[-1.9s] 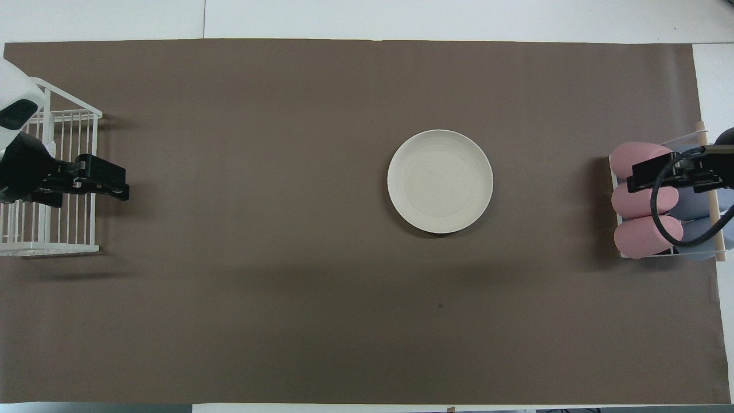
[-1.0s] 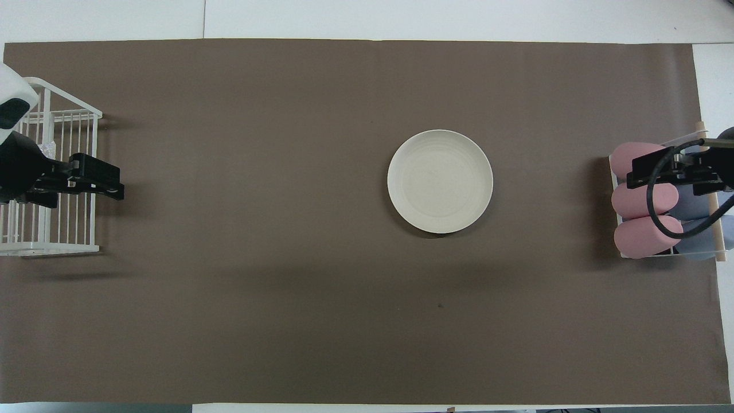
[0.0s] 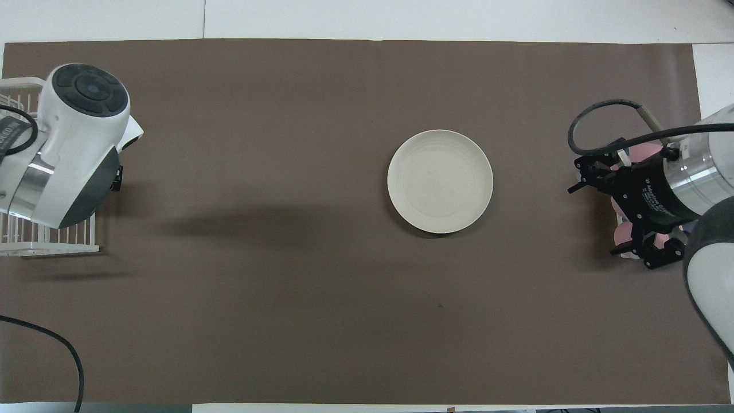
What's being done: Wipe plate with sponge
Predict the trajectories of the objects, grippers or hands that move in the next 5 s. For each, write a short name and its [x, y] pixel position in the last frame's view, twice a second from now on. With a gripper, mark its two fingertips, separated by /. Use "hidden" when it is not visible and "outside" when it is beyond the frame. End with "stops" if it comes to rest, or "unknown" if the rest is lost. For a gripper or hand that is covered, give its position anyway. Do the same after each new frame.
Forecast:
silver scouring sponge: hidden hidden hidden hidden hidden [124, 193] [194, 184] [252, 187] [295, 204] [319, 226] [324, 236]
robot's left gripper: [89, 190]/[25, 183] [71, 183]/[13, 167] [52, 178]/[22, 170] [37, 168]/[34, 167] [38, 170]/[34, 169] [119, 183]/[116, 184] [174, 161]/[172, 163] [227, 174]/[226, 176] [271, 198]/[271, 199] [298, 232]/[298, 233] [299, 237]/[299, 238]
robot's right gripper: [615, 246]/[575, 190] [605, 245]/[573, 185] [550, 240]/[531, 176] [522, 248]/[507, 183] [506, 257]/[490, 191] [511, 263]/[495, 196] [512, 272]/[496, 206] [501, 284]/[483, 217] [449, 293]/[443, 224] [383, 299]/[385, 231] [353, 287]/[358, 226]

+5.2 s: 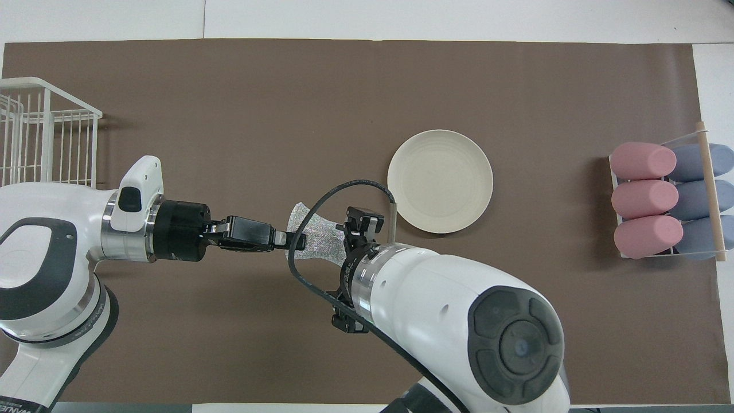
silver scouring sponge: [323, 239] [326, 242] [325, 245] [320, 249] [324, 248] [389, 226] [411, 209] [421, 206] [455, 193] [434, 197] [440, 191]
robot's left gripper: [300, 240]/[300, 240] [302, 245]/[301, 245] [301, 251]/[301, 251] [297, 255]/[297, 255] [291, 267]/[288, 266] [240, 251]/[229, 255] [224, 242]/[208, 249] stops
robot's right gripper: [334, 290]/[342, 230] [341, 279]/[351, 220] [331, 259]/[334, 237] [329, 253]/[329, 247] [333, 250]/[333, 245] [396, 223]/[395, 218] [418, 205]/[417, 201] [425, 203]/[424, 200] [469, 187]/[467, 184] [429, 195]/[428, 192] [449, 185]/[448, 181]

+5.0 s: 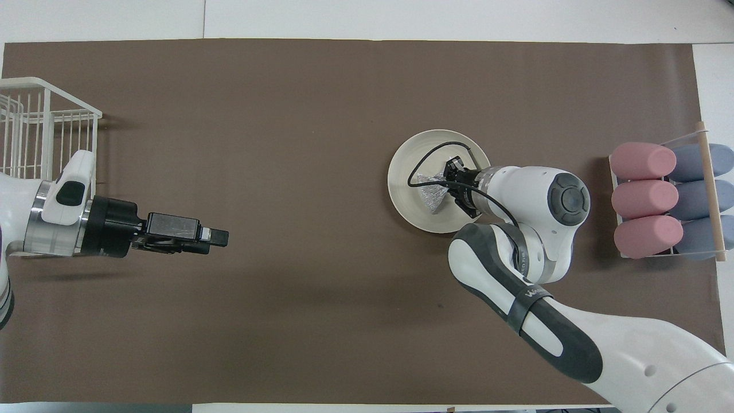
silver scouring sponge: [439, 192] [446, 188] [424, 192] [416, 200] [386, 233] [351, 265] stops
robot's left gripper: [223, 238]/[206, 246] [223, 237]/[206, 246] [222, 236]/[205, 245] [225, 233]/[208, 246] [252, 211]/[241, 240] [285, 190]/[277, 234] [318, 202]/[305, 244] [333, 230]/[318, 267] [323, 234]/[310, 268] [332, 260]/[331, 263] [328, 258]/[327, 261]
robot's right gripper: [446, 186]/[445, 182] [453, 183]/[451, 180] [426, 193]/[425, 190] [430, 198]/[429, 193] [406, 232]/[405, 226] [360, 276]/[359, 270] [361, 274]/[361, 268] [361, 274]/[361, 268] [361, 274]/[361, 268] [361, 274]/[361, 268] [365, 281]/[360, 259]

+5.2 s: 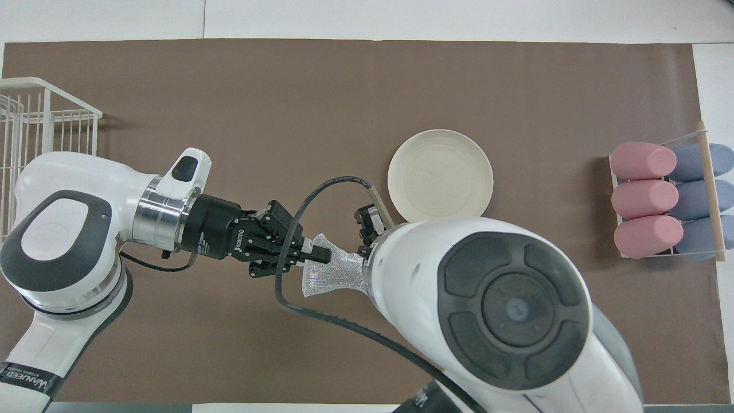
silver scouring sponge: [346, 270] [293, 250] [243, 223] [167, 224] [74, 223] hidden hidden hidden hidden hidden [30, 178]
robot's left gripper: [325, 257]/[324, 259] [276, 241]/[275, 243] [222, 211]/[221, 213] [157, 210]/[154, 212] [76, 207]/[73, 208] [10, 184]/[6, 184] [14, 176]/[10, 175] [29, 178]/[26, 178] [48, 174]/[16, 174] [71, 174]/[10, 175] [74, 158]/[8, 169]
robot's right gripper: [385, 284]/[367, 238] [491, 258]/[439, 219] [598, 220]/[535, 201] [660, 201]/[598, 198] [711, 198]/[650, 201] [712, 195]/[650, 199] [706, 194]/[643, 198] [711, 187]/[647, 192] stops

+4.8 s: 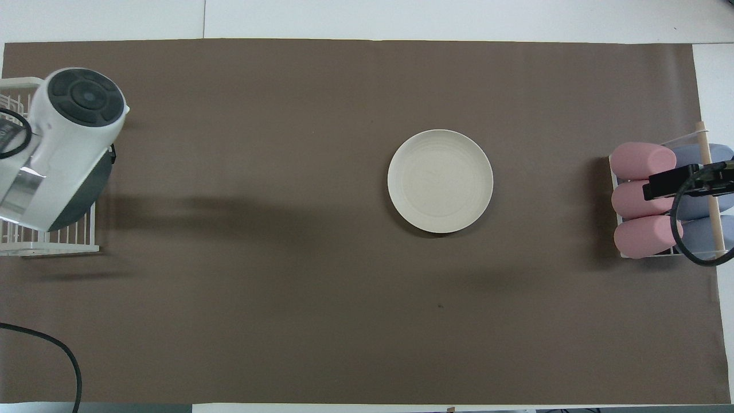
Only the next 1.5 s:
robot's left gripper: [80, 164]/[15, 170] [61, 170]/outside [85, 196]/[21, 211] [94, 194]/[29, 203]

